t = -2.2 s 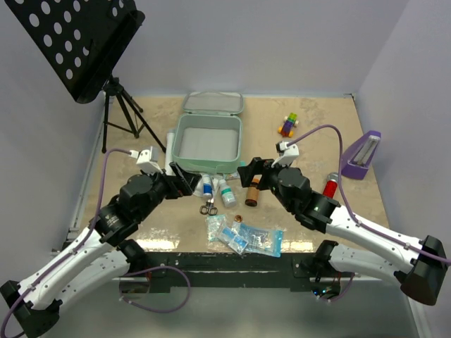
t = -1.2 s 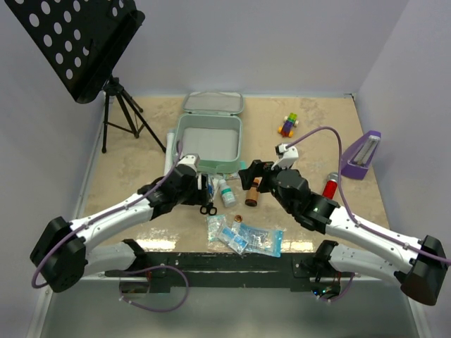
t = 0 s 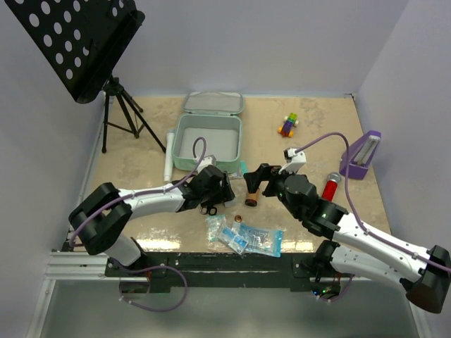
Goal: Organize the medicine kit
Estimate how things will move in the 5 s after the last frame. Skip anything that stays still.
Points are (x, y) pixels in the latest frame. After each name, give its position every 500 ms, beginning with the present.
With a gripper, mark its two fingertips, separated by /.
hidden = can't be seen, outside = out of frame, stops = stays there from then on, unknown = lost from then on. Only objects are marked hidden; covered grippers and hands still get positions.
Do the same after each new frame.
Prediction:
white bottle with green label: (227, 194) (227, 194) (219, 160) (225, 146) (229, 137) (230, 137) hidden (232, 137) stops
robot's left gripper: (216, 199)/(234, 195) (223, 196)/(234, 194) (216, 170)/(227, 169) (217, 133)/(228, 134) (224, 141)/(233, 143) (228, 138)/(238, 139) (221, 136)/(239, 138) (235, 156)/(256, 163) (242, 192)/(263, 201) (248, 192)/(260, 198) (245, 192)/(255, 196)
robot's right gripper: (245, 174)/(267, 173) (245, 175)/(267, 174) (245, 175)/(268, 174) (242, 176)/(265, 173) (242, 175)/(265, 172) (242, 175)/(265, 172) (242, 176)/(265, 173) (251, 173)/(274, 172) (256, 173)/(278, 173) stops

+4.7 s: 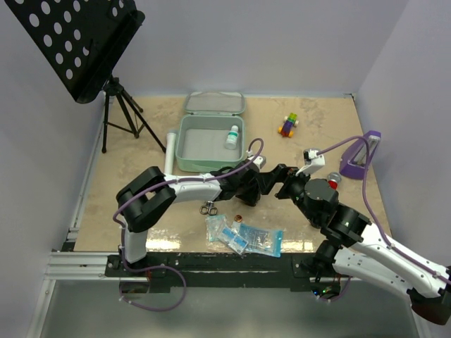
brown bottle with orange cap: (253, 192) hidden hidden hidden (223, 137) stops
robot's left gripper: (249, 193)/(259, 197) (241, 177)/(251, 181) (203, 134)/(214, 135) (210, 135)/(219, 136) (217, 138)/(226, 140) (219, 137)/(232, 138) (216, 134)/(232, 135) (190, 151)/(210, 153) (193, 185)/(210, 187) (199, 190)/(212, 191) (203, 189)/(208, 190)
robot's right gripper: (256, 173)/(277, 173) (258, 173)/(280, 173) (254, 172)/(276, 172) (249, 173)/(271, 172) (245, 176)/(267, 174) (245, 177)/(267, 175) (246, 176)/(268, 174) (249, 178)/(270, 176) stops

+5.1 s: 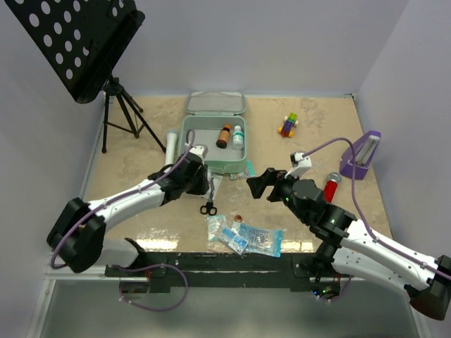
white roll with blue label: (208, 177) (211, 126) hidden (218, 137) stops
robot's left gripper: (202, 186)/(208, 187) (207, 136)/(213, 136) (209, 132)/(215, 132) (214, 135)/(219, 135) (211, 141)/(223, 141) (205, 133)/(224, 134) (183, 148)/(205, 147) (176, 181)/(195, 177) (173, 181)/(192, 175) (172, 186)/(191, 180) (171, 187)/(190, 181)
robot's right gripper: (248, 179)/(269, 178) (248, 179)/(269, 178) (247, 179)/(268, 178) (245, 179)/(266, 177) (243, 179)/(265, 177) (243, 179)/(265, 177) (242, 181)/(263, 179) (226, 199)/(245, 195) (208, 202)/(224, 198) (205, 198)/(216, 195) (206, 196)/(213, 194)

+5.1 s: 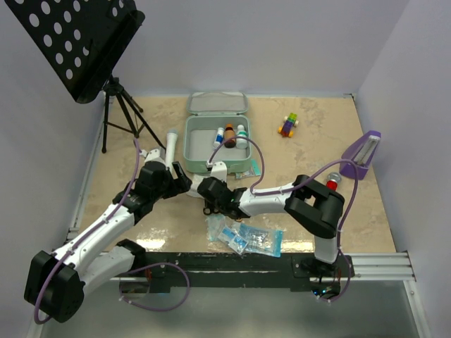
black-handled scissors: (211, 199) (216, 200) (218, 199) hidden hidden hidden hidden (227, 154) (227, 154) hidden (227, 154)
robot's right gripper: (207, 196)/(213, 195) (212, 197)/(216, 197) (215, 187)/(219, 186) (213, 145)/(217, 143) (221, 123)/(224, 120) (220, 147)/(221, 143) (224, 153)/(225, 149) (227, 153)/(230, 146) (221, 149)/(229, 137) (203, 181)/(214, 176) (209, 194)/(217, 193)

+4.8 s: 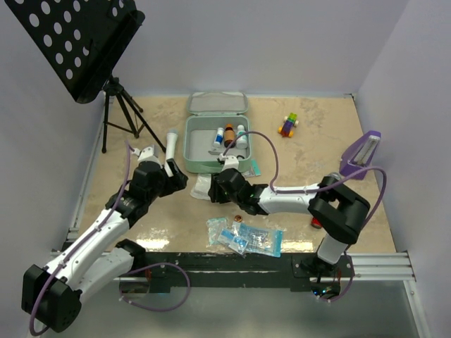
white gauze packet: (206, 187) (206, 187) (205, 187) (204, 187) (206, 181) (206, 146) (203, 137) stops
robot's right gripper: (209, 193)/(217, 191) (210, 191)/(219, 191) (209, 186)/(217, 186) (211, 187)/(214, 187) (214, 181)/(214, 181) (218, 131)/(218, 131) (209, 136)/(209, 136) (212, 138)/(212, 138) (205, 132)/(211, 131) (216, 128)/(224, 127) (230, 199)/(239, 196)

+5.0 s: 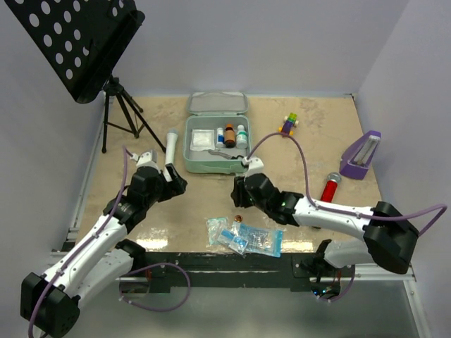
large blue zip bag: (258, 240) (258, 240) (258, 240) (258, 240) (258, 240) (258, 240) (258, 240) (258, 240) (251, 242) (244, 228) (234, 170)
small packet of blue wipes: (233, 241) (233, 241) (233, 241) (232, 242) (232, 242) (231, 243) (222, 232) (222, 231) (221, 230) (211, 220) (203, 214)
robot's left gripper: (166, 188)/(185, 182) (168, 192)/(188, 186) (169, 194)/(188, 188) (169, 195)/(188, 189) (169, 195)/(188, 189) (169, 195)/(188, 189) (170, 194)/(189, 187) (175, 197)/(193, 190) (176, 197)/(194, 191) (176, 198)/(193, 191) (173, 193)/(192, 187)
robot's right gripper: (231, 195)/(239, 192) (224, 221)/(235, 217) (224, 225)/(230, 222) (227, 223)/(227, 223) (219, 231)/(230, 224) (227, 231)/(228, 231) (226, 207)/(240, 204) (243, 226)/(261, 224) (244, 234)/(251, 232) (242, 218)/(243, 218) (240, 150)/(241, 150)

